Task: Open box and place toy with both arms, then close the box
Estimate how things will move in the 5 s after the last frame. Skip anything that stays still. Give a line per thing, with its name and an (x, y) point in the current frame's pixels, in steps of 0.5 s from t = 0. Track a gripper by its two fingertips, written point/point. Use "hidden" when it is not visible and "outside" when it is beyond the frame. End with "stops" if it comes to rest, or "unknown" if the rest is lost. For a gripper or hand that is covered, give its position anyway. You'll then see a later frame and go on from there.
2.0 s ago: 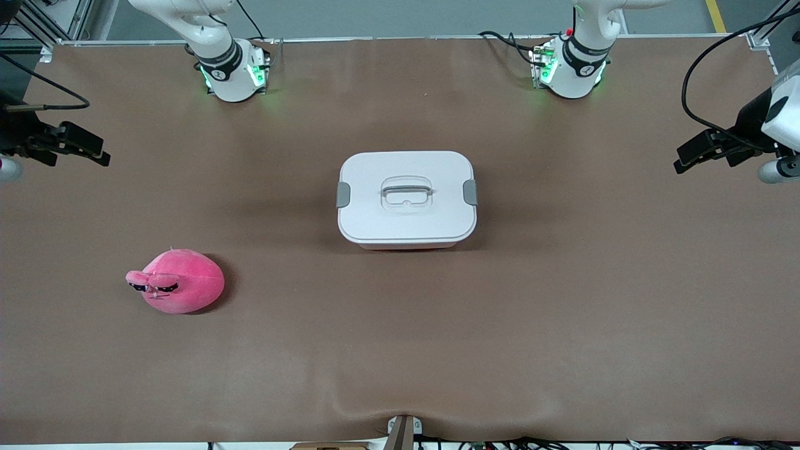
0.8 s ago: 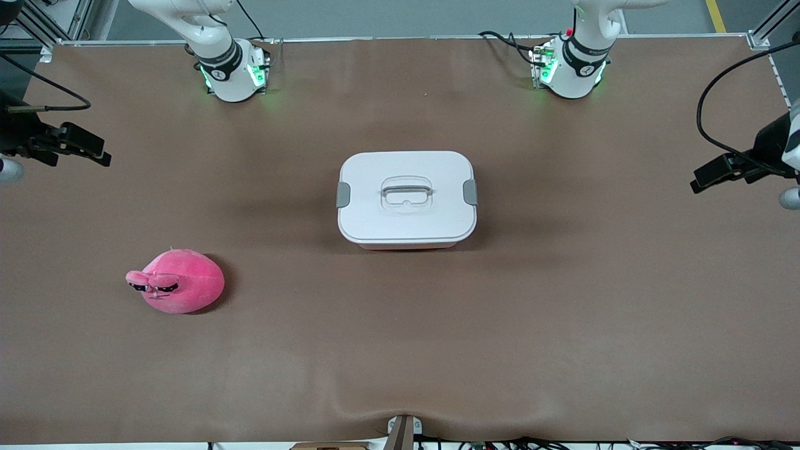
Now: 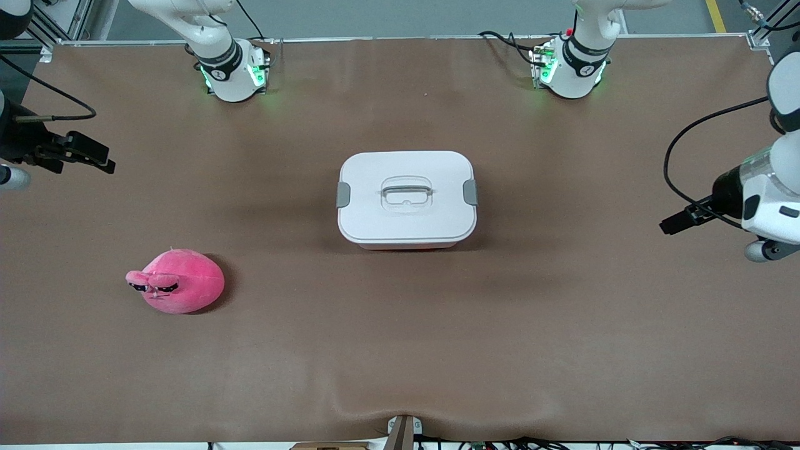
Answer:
robot's left gripper: (667, 229)/(707, 210) (628, 234)/(664, 209) (582, 234)/(612, 202) (550, 235)/(576, 201) (514, 233)/(532, 196) (478, 227)/(490, 188) (447, 225)/(454, 188) (425, 217)/(427, 181) (409, 211)/(407, 176) (405, 205)/(403, 171) (409, 202)/(408, 174)
robot's right gripper: (64, 169)/(112, 169) (68, 178)/(115, 179) (88, 211)/(133, 208) (93, 223)/(137, 218) (115, 243)/(156, 238) (121, 262)/(161, 254) (136, 280)/(175, 268) (142, 287)/(180, 270) (147, 288)/(184, 271) (162, 281)/(183, 271) (170, 275)/(176, 272)

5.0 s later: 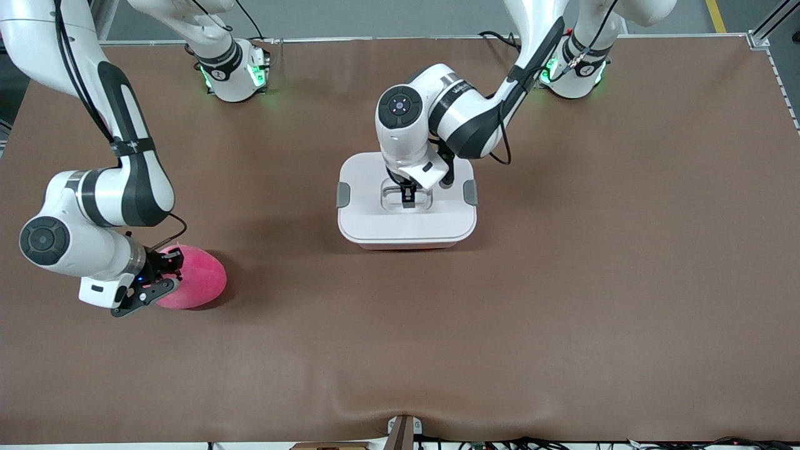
pink plush toy: (182, 276) (169, 278) (151, 284) (133, 291) (121, 294) (186, 293) (247, 266) (294, 228) (318, 207) (336, 192) (362, 188)
white box lid with handle: (406, 196) (406, 196) (407, 196) (408, 196) (421, 203) (461, 222) (512, 243) (545, 253) (554, 254) stops
robot's left gripper: (409, 202)/(408, 174) (407, 190)/(407, 188) (407, 188)/(406, 185) (406, 186)/(406, 183) (423, 199)/(423, 196) (463, 219)/(463, 216) (516, 242)/(516, 238) (557, 252)/(558, 249) (573, 256)/(574, 253) (570, 255)/(570, 252) (567, 253)/(568, 251)
robot's right gripper: (170, 275)/(176, 272) (144, 276)/(148, 272) (117, 283)/(121, 278) (110, 286)/(113, 280) (105, 286)/(106, 280) (168, 286)/(167, 280) (245, 249)/(242, 244) (299, 201)/(296, 196) (335, 171)/(331, 167) (351, 161)/(348, 156) (362, 158)/(356, 150)

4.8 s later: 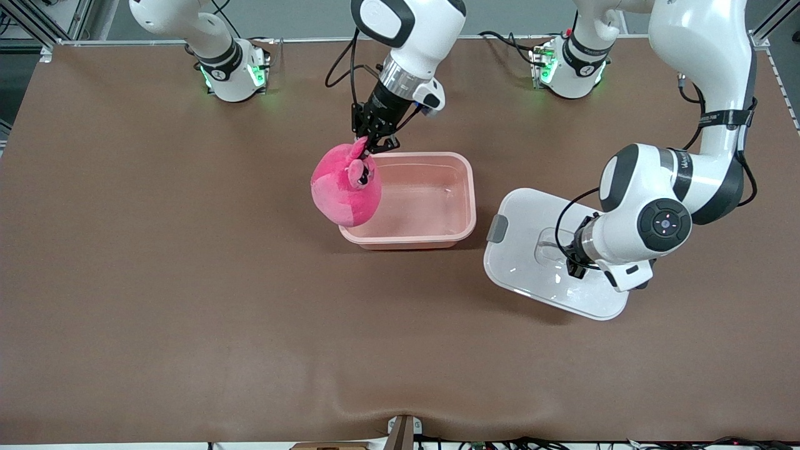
pink plush toy: (346, 184) (383, 194) (409, 202) (414, 204) (419, 206) (420, 206) (420, 206) hidden hidden hidden hidden
white box lid with handle: (559, 254) (556, 253) (554, 252) (552, 251) (551, 250) (528, 240) (498, 227) (470, 216) (446, 207) (433, 204) (420, 201)
robot's left gripper: (569, 254)/(569, 251) (567, 253)/(568, 250) (565, 253)/(566, 250) (564, 253)/(565, 250) (563, 252)/(564, 249) (536, 237)/(536, 234) (504, 224)/(504, 221) (470, 209)/(469, 206) (449, 203)/(448, 200) (430, 197)/(430, 194) (415, 193)/(415, 190)
robot's right gripper: (358, 158)/(355, 154) (372, 162)/(355, 142) (368, 167)/(349, 136) (306, 209)/(306, 173) (219, 253)/(241, 216) (153, 247)/(187, 215) (102, 222)/(146, 202) (77, 194)/(127, 189) (67, 173)/(115, 172) (64, 169)/(113, 167) (62, 167)/(112, 167)

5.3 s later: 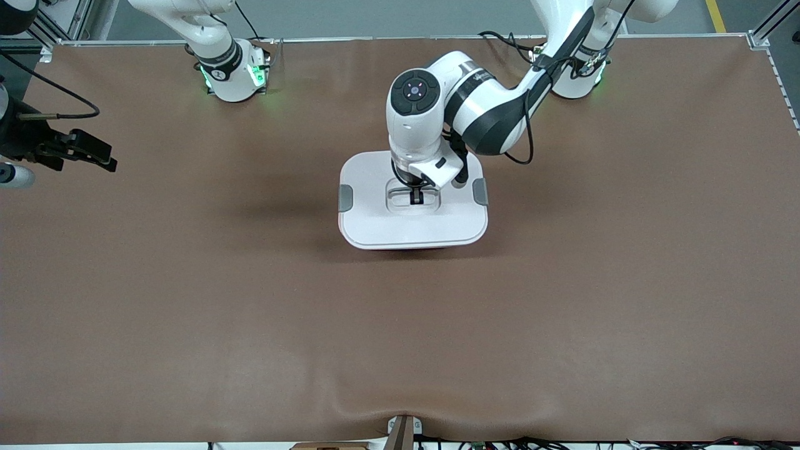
robot's left gripper: (414, 194)/(414, 191) (407, 191)/(407, 189) (409, 191)/(409, 188) (405, 191)/(405, 189) (407, 192)/(407, 189) (408, 192)/(408, 190) (409, 201)/(408, 180) (434, 215)/(436, 178) (471, 237)/(477, 198) (525, 256)/(536, 217) (580, 269)/(598, 232)

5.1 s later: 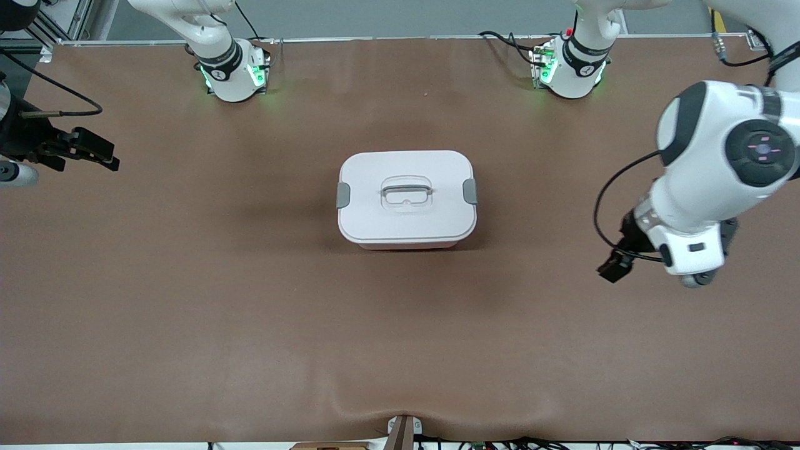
robot's left gripper: (602, 272)/(622, 235) (642, 256)/(674, 225) (687, 229)/(730, 205) (710, 191)/(754, 174) (704, 153)/(752, 139) (709, 146)/(760, 138) (708, 146)/(759, 139) (702, 146)/(754, 140) (696, 149)/(747, 144) (701, 159)/(753, 152) (701, 159)/(753, 153)

